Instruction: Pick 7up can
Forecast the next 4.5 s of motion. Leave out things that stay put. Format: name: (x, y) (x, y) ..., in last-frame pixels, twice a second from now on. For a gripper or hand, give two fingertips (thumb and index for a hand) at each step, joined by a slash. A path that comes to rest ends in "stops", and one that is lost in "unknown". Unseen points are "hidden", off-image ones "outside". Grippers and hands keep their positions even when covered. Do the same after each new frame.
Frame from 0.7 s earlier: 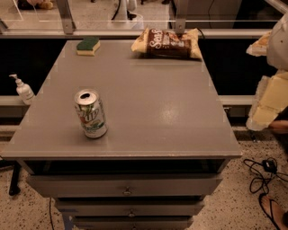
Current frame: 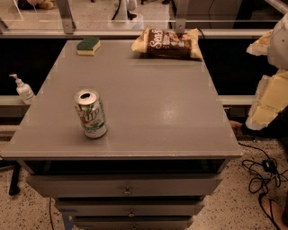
green and silver 7up can: (91, 114) (91, 114) (91, 114) (91, 114) (91, 114) (91, 114) (91, 114) (85, 117) (92, 106) (99, 95)
robot gripper: (251, 125)/(248, 50) (222, 124)/(226, 56) (192, 124)/(204, 61) (161, 126)/(178, 67) (124, 134)/(145, 73) (100, 134)/(121, 80) (76, 133)/(98, 86) (67, 122)/(81, 95) (75, 108)/(90, 85) (84, 96)/(99, 74)
human hand: (226, 123)/(229, 133) (225, 121)/(227, 131) (225, 120)/(225, 129) (224, 119)/(224, 127) (224, 118)/(224, 126) outside outside outside outside outside

